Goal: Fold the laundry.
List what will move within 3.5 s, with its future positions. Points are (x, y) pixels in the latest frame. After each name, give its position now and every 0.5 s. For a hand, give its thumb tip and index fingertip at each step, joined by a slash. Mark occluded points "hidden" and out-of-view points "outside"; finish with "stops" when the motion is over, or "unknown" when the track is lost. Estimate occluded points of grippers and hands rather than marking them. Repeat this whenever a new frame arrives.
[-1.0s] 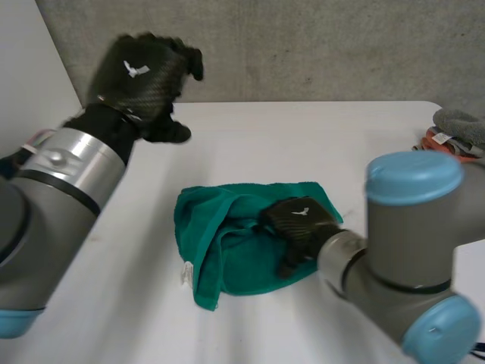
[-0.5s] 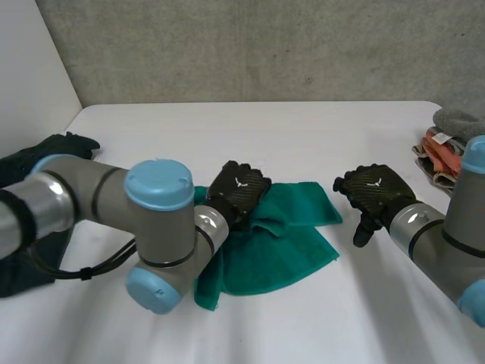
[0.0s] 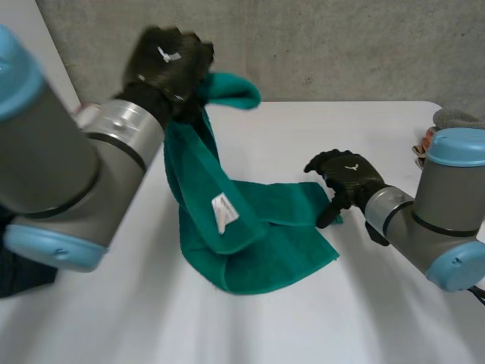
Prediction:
green towel: (235, 209) (206, 144) (235, 167) (250, 197) (249, 195) (240, 124) (234, 78) (250, 155)
left robot hand: (199, 110)/(208, 77) (100, 14)/(106, 2) (131, 171)/(124, 152) (161, 234)/(172, 206) (143, 204)/(150, 184) (83, 160)/(83, 143) outside (118, 172)/(117, 159)
right robot hand: (320, 224)/(306, 171) (313, 136)/(305, 114) (339, 148)/(324, 126) (327, 209)/(316, 186) (357, 181)/(345, 157) (400, 141)/(378, 123) outside (365, 180)/(352, 161)

